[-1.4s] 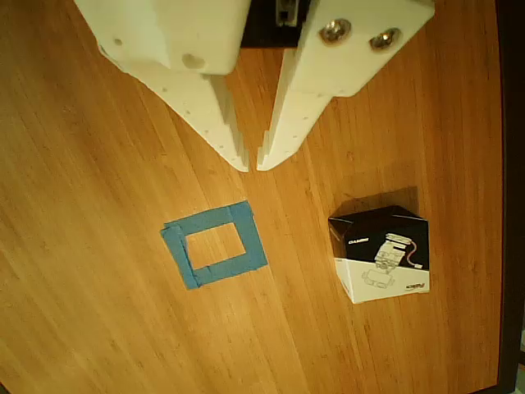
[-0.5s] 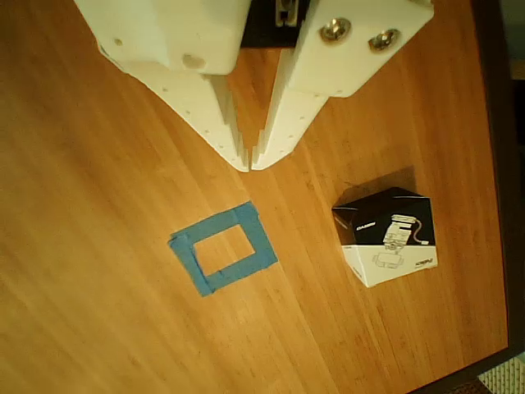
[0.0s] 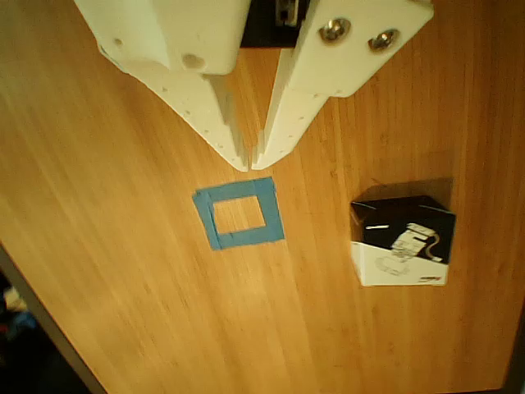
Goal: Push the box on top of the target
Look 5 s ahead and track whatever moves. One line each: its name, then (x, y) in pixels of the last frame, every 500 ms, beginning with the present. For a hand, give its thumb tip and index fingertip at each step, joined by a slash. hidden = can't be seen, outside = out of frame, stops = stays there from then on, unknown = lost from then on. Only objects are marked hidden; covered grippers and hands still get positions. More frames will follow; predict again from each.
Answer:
black and white box: (402, 241) (370, 238) (338, 235) (322, 197) (288, 122) (271, 80) (277, 85) (279, 96) (271, 103) (280, 100) (280, 102)
human hand: outside outside (30, 93)/(57, 62) (58, 20)/(80, 7) outside outside outside outside outside outside outside

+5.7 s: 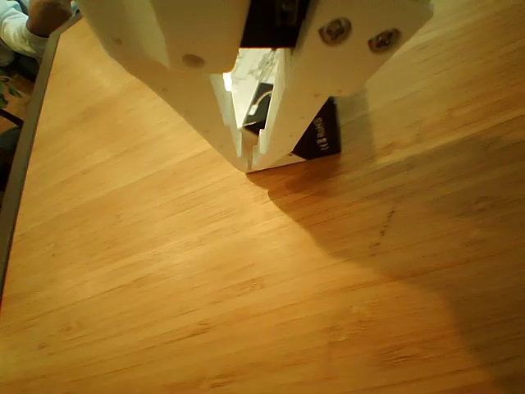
black and white box: (275, 107) (266, 113) (257, 119) (249, 124) (250, 125) (255, 121) (269, 111) (282, 101) (295, 99) (305, 100) (294, 87)
human hand: outside outside outside outside outside outside outside outside (55, 13)/(76, 6) (58, 14)/(78, 7) (32, 20)/(49, 15)

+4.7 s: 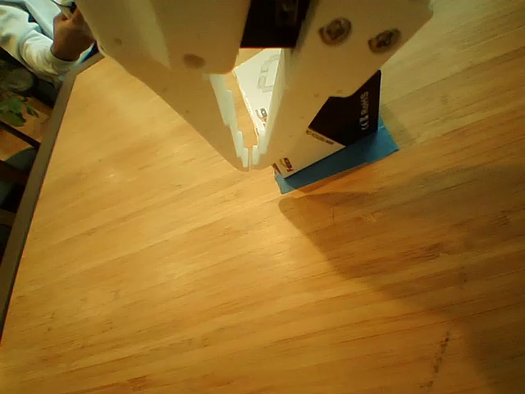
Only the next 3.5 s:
black and white box: (308, 100) (285, 79) (259, 134) (257, 189) (263, 218) (257, 238) (246, 258) (235, 277)
human hand: (60, 15)/(80, 8) (14, 23)/(29, 19) outside outside outside outside outside outside

